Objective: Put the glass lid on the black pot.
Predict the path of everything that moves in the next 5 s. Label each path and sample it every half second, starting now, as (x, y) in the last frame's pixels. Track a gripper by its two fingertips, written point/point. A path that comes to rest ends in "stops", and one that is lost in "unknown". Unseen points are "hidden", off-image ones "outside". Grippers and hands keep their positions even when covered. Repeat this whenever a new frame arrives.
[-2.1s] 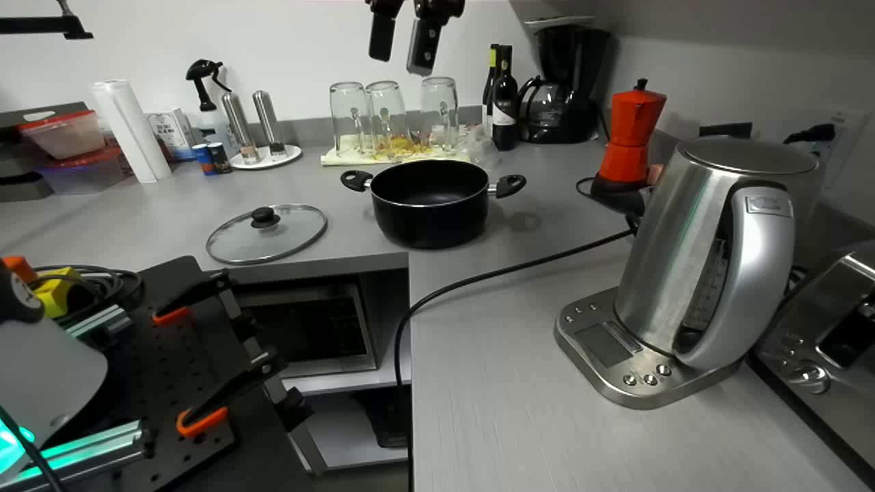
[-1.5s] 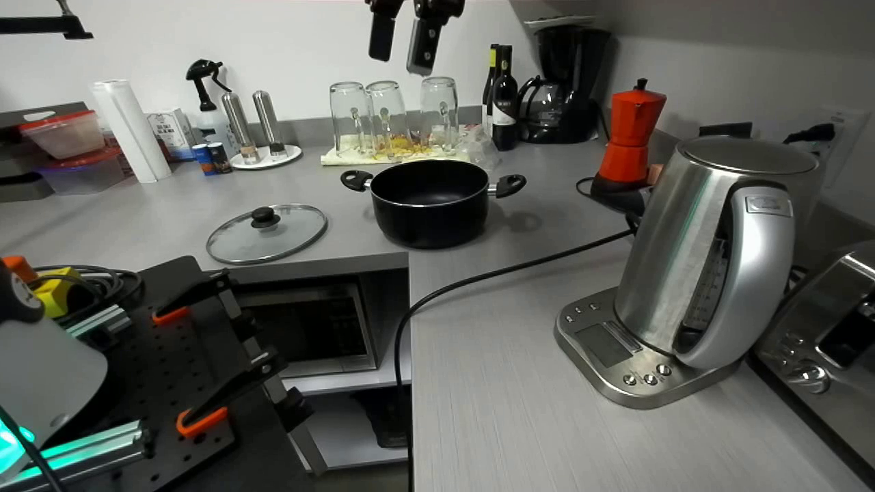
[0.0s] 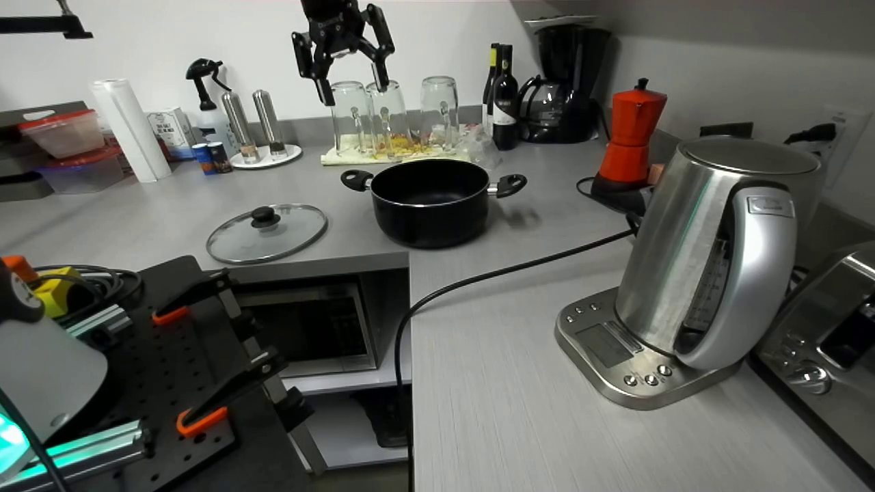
gripper: (384, 93)/(335, 107) (382, 119)/(336, 138) (361, 133)/(321, 150) (338, 152)/(300, 167) (306, 171)/(267, 184) (281, 190)/(239, 200) (277, 200)/(235, 209) (284, 207)/(242, 216) (279, 212)/(255, 218) (278, 212)/(257, 217) (260, 207)/(238, 212)

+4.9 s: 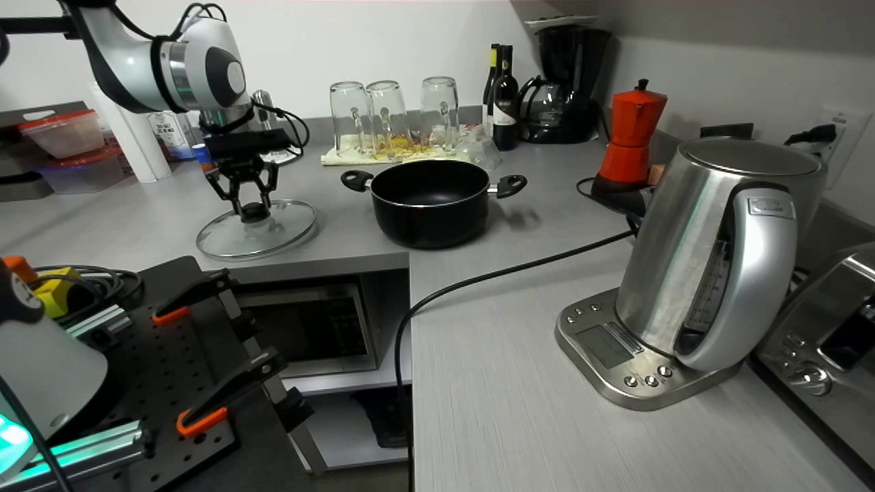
glass lid with black knob: (256, 228) (242, 216) (259, 186) (283, 152) (312, 120) (366, 98) (395, 115) (422, 133) (439, 153) (443, 165) (441, 170)
gripper: (266, 209)/(244, 214) (249, 196)/(227, 202) (251, 168)/(229, 175) (271, 133)/(250, 140) (312, 98)/(291, 106) (368, 76)/(346, 83) (410, 83)/(387, 89) (434, 108)/(411, 111) (446, 136)/(423, 137) (451, 147)/(429, 148) (449, 155)/(427, 156)

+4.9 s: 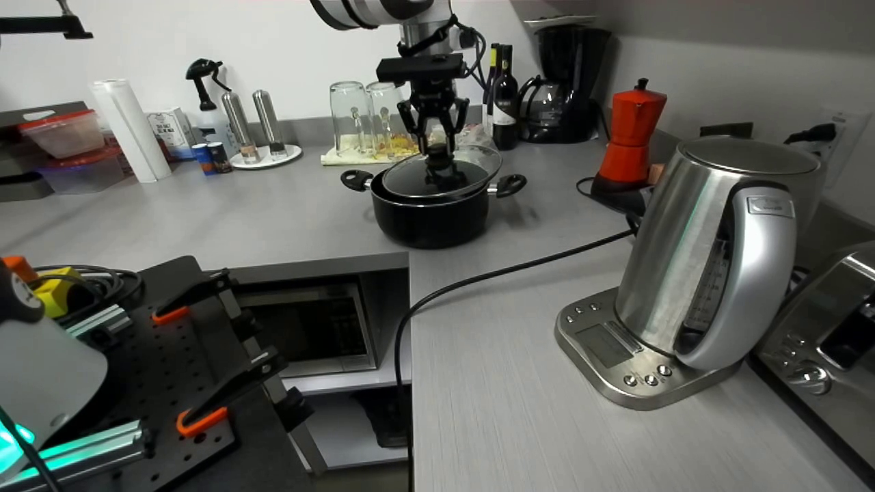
glass lid with black knob: (442, 169) (434, 172) (427, 174) stops
gripper: (449, 155)/(427, 155) (448, 156)/(427, 156) (438, 156)/(417, 156) (432, 159)/(410, 158) (432, 159)/(411, 158) (433, 160)/(411, 158) (435, 164)/(409, 161) (444, 174)/(404, 169) (435, 159)/(394, 158) (410, 123)/(368, 130) (408, 109)/(365, 118)

